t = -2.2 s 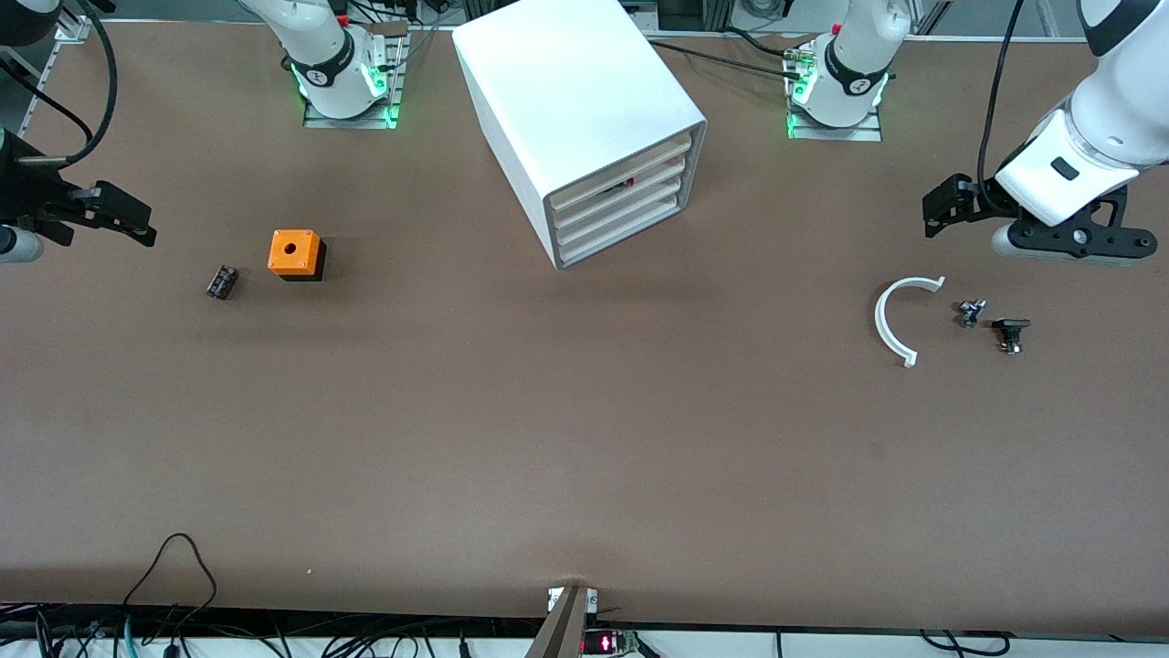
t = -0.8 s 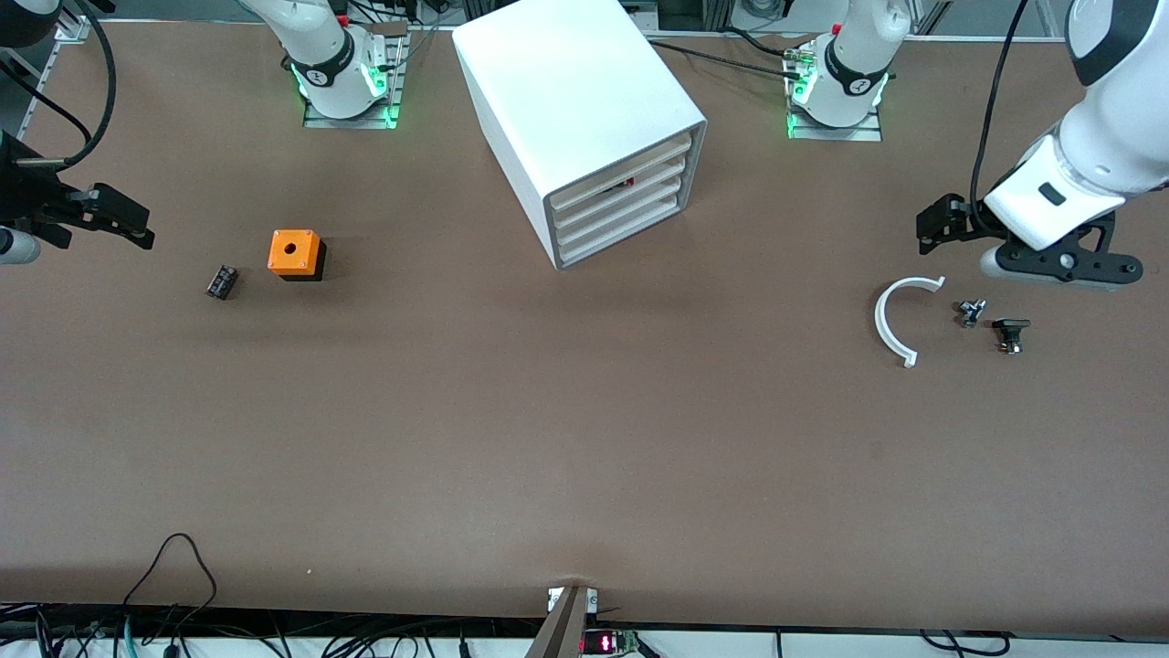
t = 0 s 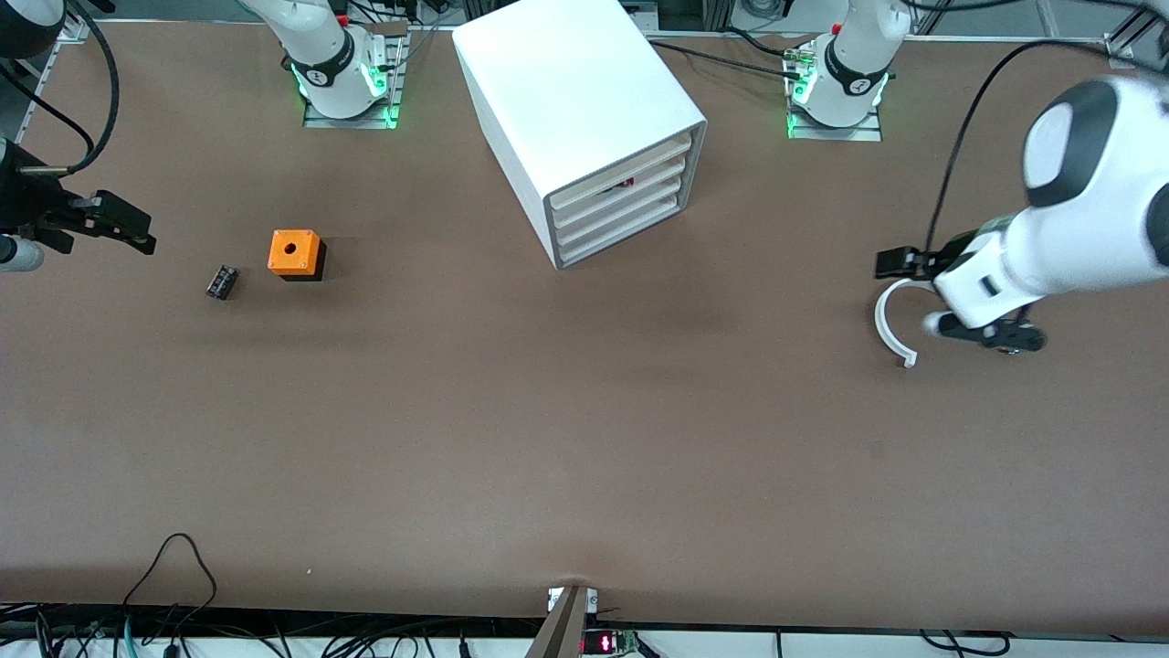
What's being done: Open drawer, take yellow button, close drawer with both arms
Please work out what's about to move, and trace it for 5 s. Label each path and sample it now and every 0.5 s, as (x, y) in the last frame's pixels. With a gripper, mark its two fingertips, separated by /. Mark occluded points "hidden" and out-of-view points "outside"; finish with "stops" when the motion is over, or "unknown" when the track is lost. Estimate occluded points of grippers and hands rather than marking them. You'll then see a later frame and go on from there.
white drawer: (605, 126) (605, 126) (605, 126) (605, 126) (608, 133) (621, 163) (637, 195) (645, 210) stops
yellow button with black body: hidden hidden hidden hidden hidden (625, 182) (642, 211) (650, 225) stops
robot's left gripper: (878, 272)/(938, 282) (738, 249)/(779, 260) (666, 188)/(702, 201) (642, 151)/(677, 163) (640, 154)/(660, 161) (666, 191)/(679, 194) (688, 227)/(705, 230) (759, 288)/(805, 305) (905, 265)/(973, 283) (947, 253)/(1022, 262) (963, 260)/(1036, 267)
robot's right gripper: (73, 247)/(149, 248) (76, 244)/(151, 245) (105, 278)/(176, 278) (139, 292)/(210, 288) (138, 289)/(212, 275) (135, 294)/(207, 266) (175, 296)/(238, 257) (284, 297)/(339, 248) (428, 298)/(466, 240) (573, 258)/(579, 199) (616, 277)/(598, 225)

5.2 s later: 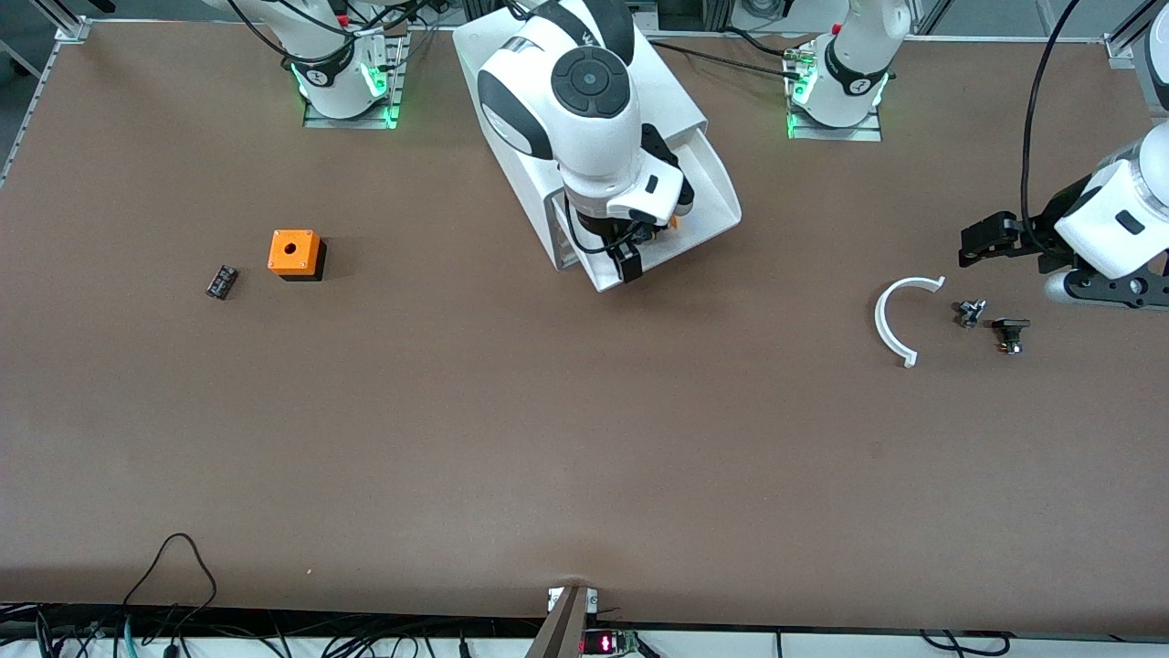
yellow button with black body: (650, 225) (650, 225) (650, 225) (650, 225) (653, 219) (649, 216) (600, 249) (484, 320) (400, 352) (343, 354) (331, 352)
robot's left gripper: (962, 260)/(1036, 267) (962, 260)/(1036, 267) (962, 260)/(1035, 267) (962, 261)/(1035, 266) (965, 261)/(1038, 266) (968, 261)/(1041, 266) (969, 262)/(1042, 267) (866, 283)/(931, 281) (787, 311)/(848, 308) (696, 313)/(748, 300) (673, 253)/(721, 238)
robot's right gripper: (622, 276)/(597, 226) (645, 256)/(616, 211) (658, 243)/(631, 198) (652, 241)/(636, 213) (656, 235)/(644, 216) (652, 233)/(646, 210) (595, 264)/(605, 242) (455, 339)/(475, 320) (385, 354)/(409, 344) (333, 358)/(356, 353) (308, 354)/(329, 348)

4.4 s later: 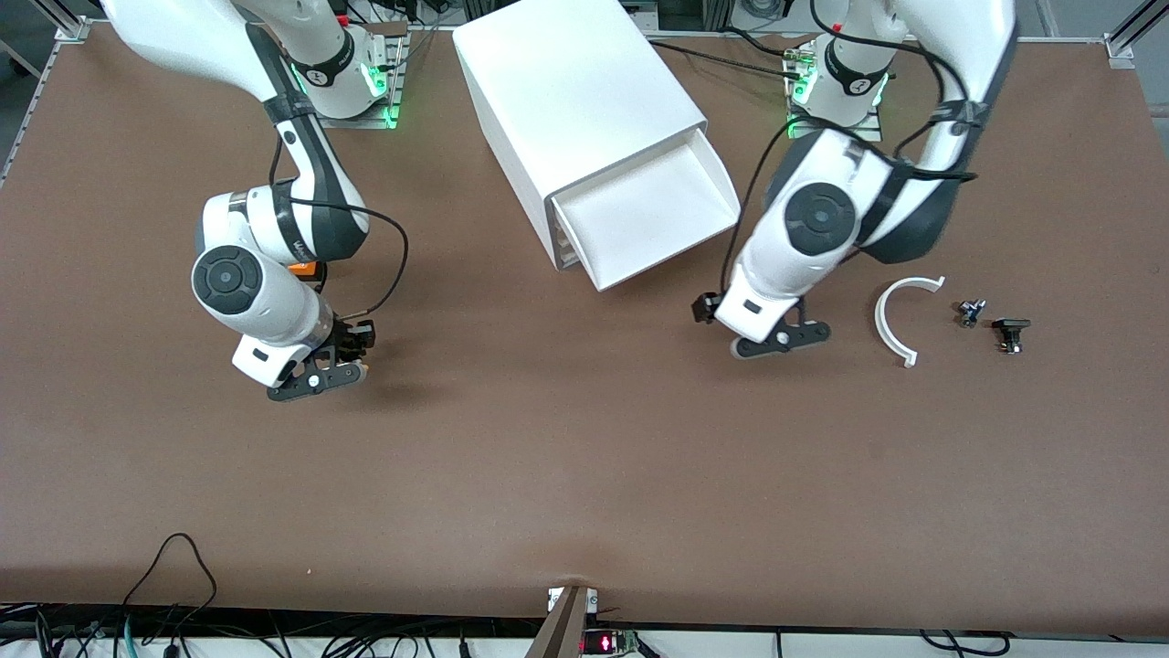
white drawer: (645, 210) (645, 210) (614, 146) (605, 126) stops
yellow button with black body: (345, 355) (334, 353) (320, 351) stops
robot's left gripper: (708, 317)/(762, 306) (680, 271)/(728, 255) (645, 202)/(690, 185) (643, 204)/(688, 185) (818, 288)/(870, 282) (953, 230)/(1024, 233) (934, 227)/(1007, 231) (934, 226)/(1008, 231) (915, 221)/(990, 228) stops
robot's right gripper: (335, 357)/(359, 352) (319, 355)/(341, 349) (300, 352)/(322, 345) (283, 353)/(333, 342) (263, 351)/(321, 343) (278, 325)/(345, 324) (132, 305)/(204, 315) (57, 286)/(133, 300) (14, 250)/(93, 263) (18, 226)/(98, 235) (31, 221)/(105, 228)

